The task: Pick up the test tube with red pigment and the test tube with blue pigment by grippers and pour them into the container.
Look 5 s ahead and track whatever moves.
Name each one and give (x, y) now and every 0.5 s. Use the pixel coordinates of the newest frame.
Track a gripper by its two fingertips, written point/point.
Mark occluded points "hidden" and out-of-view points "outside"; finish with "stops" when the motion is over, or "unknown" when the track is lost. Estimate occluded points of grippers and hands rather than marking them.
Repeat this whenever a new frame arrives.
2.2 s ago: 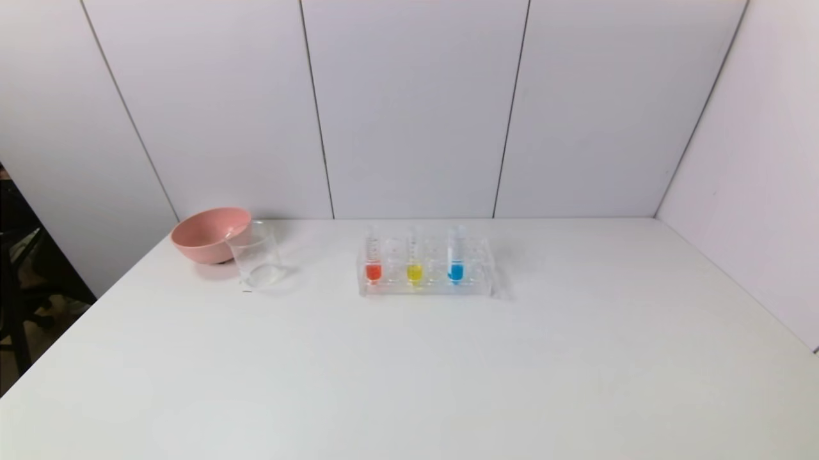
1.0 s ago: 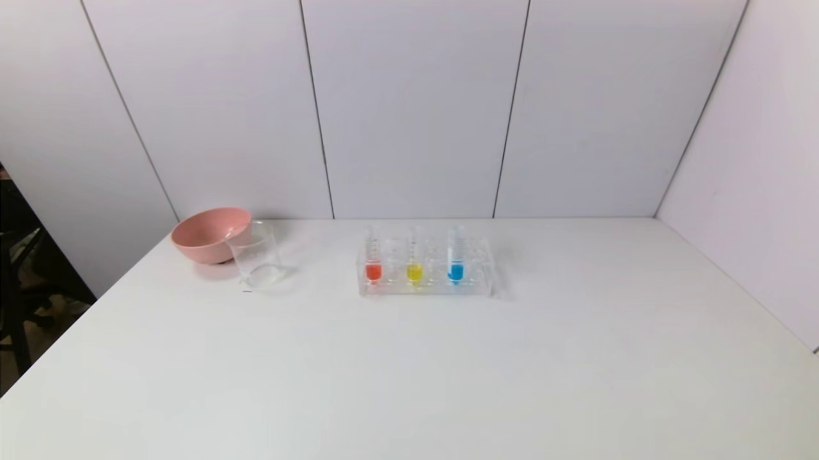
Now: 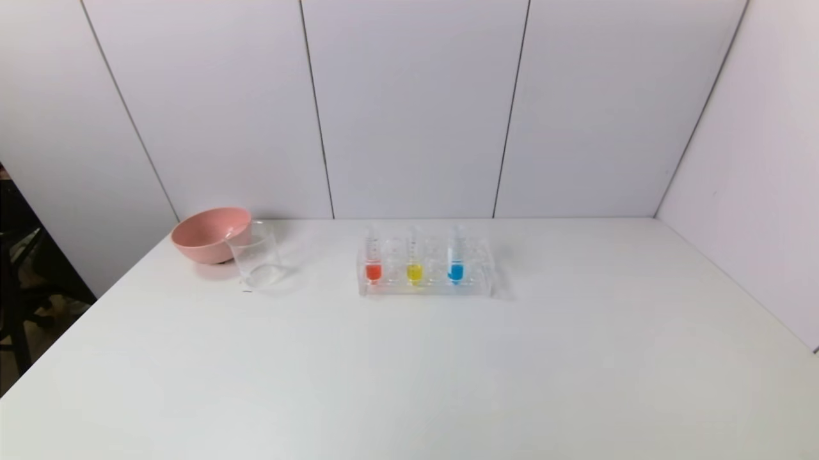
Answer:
robot's left gripper: outside outside/(62, 179) (114, 155)/(181, 164) (208, 159)/(260, 169) (264, 174)/(308, 187) (299, 189)/(334, 203) (320, 196)/(346, 215) (333, 203)/(356, 226) (350, 216)/(372, 241) (356, 222)/(378, 248) (361, 223)/(383, 249)

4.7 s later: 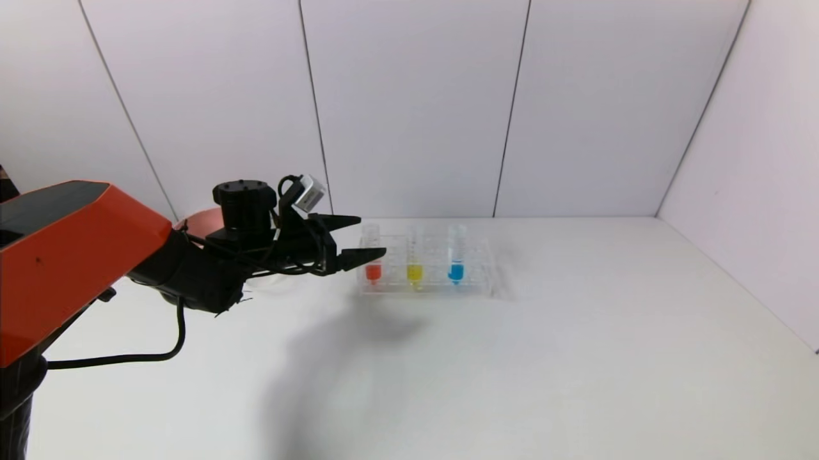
test tube with red pigment: (372, 254) (372, 254) (372, 254) (372, 254) (372, 254) (372, 253) (372, 248) (369, 234) (359, 204) (327, 178) (289, 173)
robot's left gripper: (358, 223)/(380, 249) (363, 223)/(384, 249) (366, 226)/(388, 251) (370, 229)/(389, 251) (378, 238)/(384, 244) (380, 239)/(385, 245) (379, 236)/(384, 242) (376, 219)/(382, 225) (366, 188)/(372, 194) (333, 161)/(342, 166) (286, 146)/(298, 149)

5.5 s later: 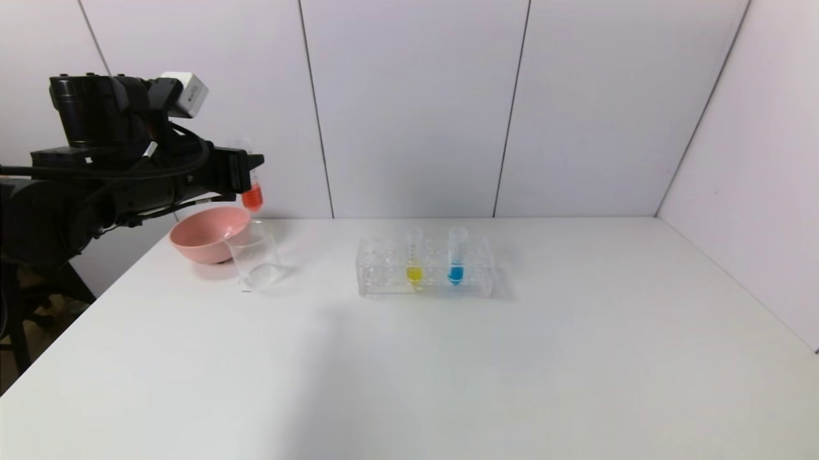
test tube with red pigment: (247, 174) (196, 167) (170, 169) (170, 171) (170, 170) (167, 166) (165, 164) (162, 167) (158, 173) (174, 185) (186, 194)
robot's left gripper: (246, 156)/(259, 157) (191, 150)/(205, 150) (163, 152)/(177, 152) (166, 155)/(180, 155) (169, 155)/(183, 156) (168, 154)/(181, 155) (163, 147)/(177, 149) (168, 150)/(181, 153) (159, 156)/(171, 161) (183, 170)/(192, 177) (195, 180)/(202, 189)

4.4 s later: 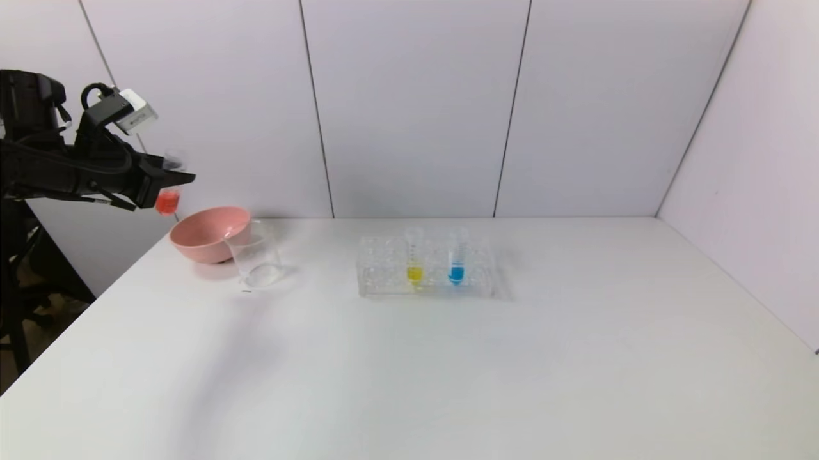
test tube with red pigment: (171, 183) (186, 192) (183, 198) (180, 203) (177, 208) (177, 213) (177, 219) (179, 222) (186, 221) stops
robot's left gripper: (177, 166)/(187, 173) (195, 180)/(202, 189) (196, 180)/(201, 190) (194, 183)/(197, 194) (192, 199)/(193, 210) (191, 207)/(192, 218) (189, 212)/(190, 223) (195, 214)/(196, 226) (202, 213)/(203, 224) stops

